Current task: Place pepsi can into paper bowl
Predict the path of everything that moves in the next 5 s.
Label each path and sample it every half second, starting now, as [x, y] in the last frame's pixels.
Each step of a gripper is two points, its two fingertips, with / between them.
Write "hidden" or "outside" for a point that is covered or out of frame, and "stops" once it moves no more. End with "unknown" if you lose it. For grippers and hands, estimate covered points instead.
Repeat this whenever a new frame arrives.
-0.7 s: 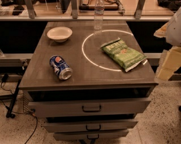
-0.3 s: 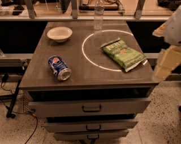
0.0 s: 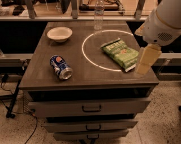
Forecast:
blue Pepsi can: [61, 67] [60, 68] [60, 68] [60, 67] [61, 67] [61, 67] [61, 68] [62, 67] [68, 60] [73, 52] [71, 50]
robot gripper with yellow fingers: [138, 75]/[135, 33] [101, 63]/[104, 30] [85, 60]/[91, 32] [76, 62]/[86, 36] [62, 62]/[76, 38] [50, 63]/[67, 41] [40, 69]/[62, 48] [51, 70]/[64, 58] [60, 64]/[70, 56] [65, 57]/[74, 48] [63, 55]/[73, 46]

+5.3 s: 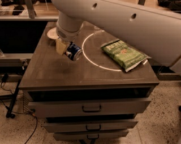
blue Pepsi can: [69, 49] [58, 40] [45, 26] [45, 17] [49, 16] [52, 16] [54, 19] [57, 22] [60, 26] [56, 29] [56, 29]
robot gripper with yellow fingers: [61, 54]/[71, 45] [51, 45]/[60, 36] [38, 32]/[47, 23] [38, 22]/[45, 15] [43, 20]/[49, 13] [46, 19]/[52, 13] [48, 21]/[54, 16] [50, 24]/[56, 19] [53, 27]/[59, 22] [52, 32]/[57, 20] [55, 31]/[59, 20]

